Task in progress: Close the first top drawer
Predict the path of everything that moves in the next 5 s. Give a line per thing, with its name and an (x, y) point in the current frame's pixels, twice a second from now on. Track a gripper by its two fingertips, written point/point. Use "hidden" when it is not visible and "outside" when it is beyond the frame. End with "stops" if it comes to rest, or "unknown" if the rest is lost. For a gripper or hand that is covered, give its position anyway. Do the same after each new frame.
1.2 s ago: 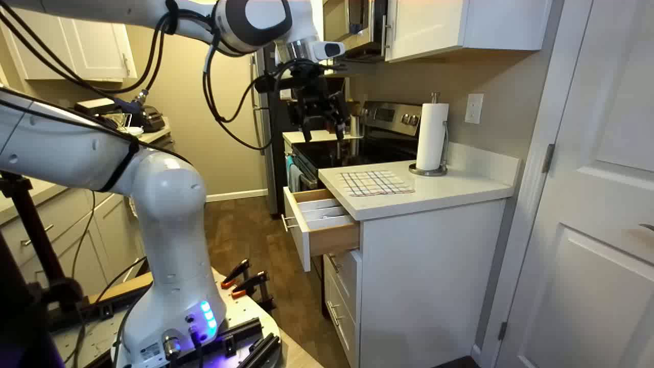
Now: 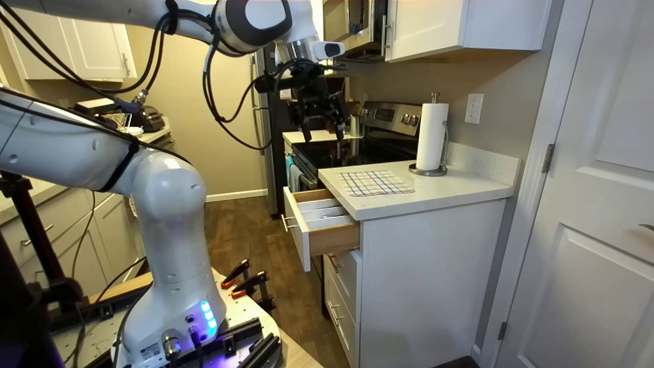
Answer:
gripper: (340, 140)/(310, 141) (340, 140)/(310, 141) (340, 140)/(310, 141) (342, 140)/(314, 141) (339, 141)/(313, 142) (327, 143)/(302, 144) (315, 158)/(290, 159) (302, 177)/(278, 178) (292, 185)/(269, 186) stops

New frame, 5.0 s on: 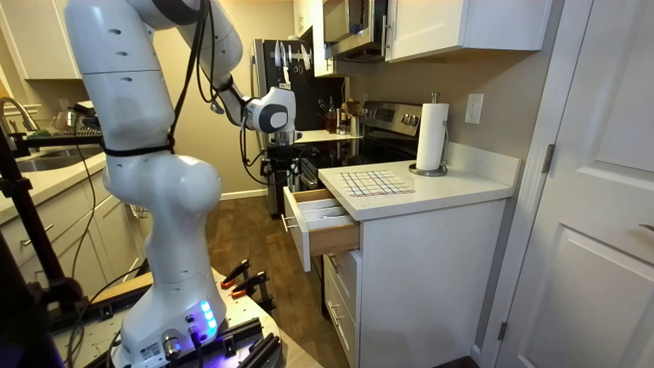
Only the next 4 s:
white drawer with wooden sides: (320, 224) (320, 224) (320, 224) (320, 224) (320, 224) (320, 224) (325, 223) (335, 221) (345, 219)
gripper: (292, 185)/(269, 186) (291, 188)/(270, 188) (291, 191)/(272, 190) (289, 190)/(270, 189) (287, 184)/(269, 184) (279, 187)/(261, 187) (282, 193)/(265, 194) (297, 187)/(281, 194) (316, 171)/(302, 182)

